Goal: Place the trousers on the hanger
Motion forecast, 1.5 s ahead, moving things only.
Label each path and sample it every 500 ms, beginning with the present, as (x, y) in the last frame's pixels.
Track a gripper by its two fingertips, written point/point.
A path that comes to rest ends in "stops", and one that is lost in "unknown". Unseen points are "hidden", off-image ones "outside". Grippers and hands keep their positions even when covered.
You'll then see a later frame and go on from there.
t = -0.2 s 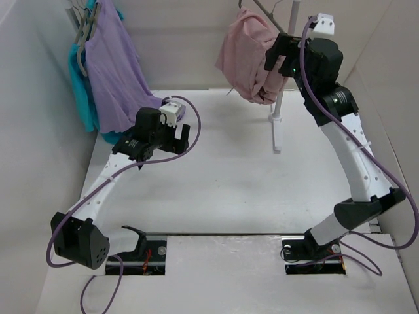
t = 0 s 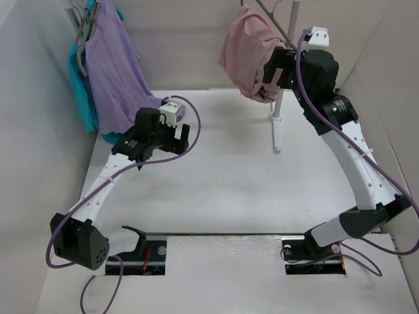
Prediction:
robot's left gripper: (166, 136)/(188, 144) (157, 136)/(180, 143) (140, 154)/(164, 157) (135, 150)/(159, 152)
robot's right gripper: (266, 65)/(293, 67) (274, 117)/(298, 120) (275, 167)/(293, 176) (274, 160)/(292, 170)

